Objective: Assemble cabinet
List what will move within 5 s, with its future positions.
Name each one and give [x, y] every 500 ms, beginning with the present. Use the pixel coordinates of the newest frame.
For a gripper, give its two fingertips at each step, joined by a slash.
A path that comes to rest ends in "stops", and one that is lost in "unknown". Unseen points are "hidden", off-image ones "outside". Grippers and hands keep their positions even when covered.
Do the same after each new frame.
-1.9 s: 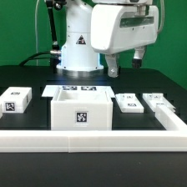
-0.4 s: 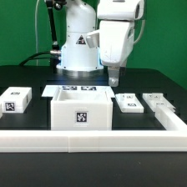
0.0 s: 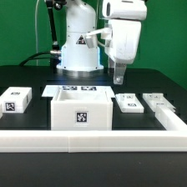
white cabinet body: [82, 109] [82, 109] [82, 109] [82, 109] [82, 109] [82, 109] [82, 108] [81, 108] [89, 114] [110, 119] [119, 120]
gripper: [117, 83]/[112, 76] [117, 84]/[110, 78] [103, 89]/[100, 82] [100, 93]/[97, 85] [95, 102]/[94, 93] [95, 102]/[94, 95] [95, 99]/[95, 98] [95, 98]/[94, 98] [99, 103]/[99, 102] [121, 108]/[121, 108] [124, 109]/[124, 108]

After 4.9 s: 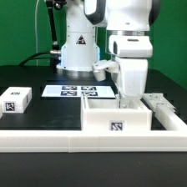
white cabinet body: [115, 120] [135, 122] [143, 122] stops
gripper: [122, 108]/[121, 108] [139, 109]/[139, 109] [148, 109]/[147, 108] [151, 114]/[144, 105] [152, 115]/[142, 103] [153, 91]/[144, 83] [157, 84]/[149, 77] [161, 91]/[153, 83] [163, 102]/[156, 93] [161, 102]/[157, 97] [158, 101]/[157, 100]

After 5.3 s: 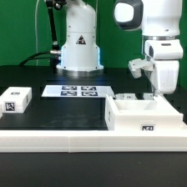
white cabinet door: [157, 103] [146, 86] [139, 88] [139, 89] [139, 90] [140, 91] [141, 93] [147, 98] [153, 104] [154, 105] [154, 105]
gripper: [158, 101]/[157, 100] [149, 83]/[149, 83] [139, 85]/[138, 84] [138, 86]/[137, 86] [138, 87]/[137, 86] [140, 89]/[139, 88] [140, 89]/[139, 89] [146, 96]/[145, 95] [151, 103]/[150, 102] [151, 104]/[150, 103] [155, 109]/[147, 99]

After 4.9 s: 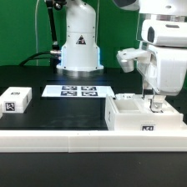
white cabinet door: [129, 103] [129, 103] [129, 103] [129, 103] [129, 103] [129, 103] [129, 103] [129, 103] [130, 103] [128, 93] [123, 89]
gripper: [154, 108]/[147, 99] [156, 105]/[146, 93] [145, 80]/[137, 73] [140, 80]/[134, 73] [140, 86]/[134, 78] [140, 98]/[134, 90] [136, 102]/[131, 93] [133, 102]/[131, 97] [132, 100]/[132, 99] [132, 93]/[132, 92] [128, 83]/[127, 83]

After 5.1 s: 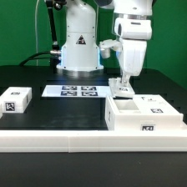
white cabinet door: [121, 88] [121, 88] [120, 89] [119, 90] [119, 90] [119, 90] [119, 89] [118, 89] [118, 89] [118, 89] [120, 92]
gripper: [126, 83]/[126, 83] [122, 83]/[121, 82] [122, 84]/[122, 83] [123, 86]/[122, 85] [122, 86]/[122, 85] [122, 86]/[121, 85] [121, 86]/[121, 85] [121, 85]/[120, 84] [121, 85]/[120, 84] [121, 85]/[121, 84] [121, 86]/[121, 85]

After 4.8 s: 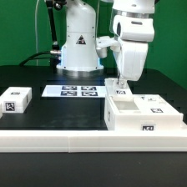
white cabinet door: [119, 90] [122, 95] [122, 98] [124, 102] [126, 104] [127, 105] stops
gripper: [121, 86]/[121, 84] [123, 89]/[122, 88] [123, 91]/[122, 89] [126, 98]/[126, 97] [130, 103]/[129, 102] [131, 106]/[127, 99] [134, 110]/[125, 95] [131, 86]/[126, 77] [128, 84]/[127, 76] [118, 83]/[135, 79] [116, 85]/[145, 81]

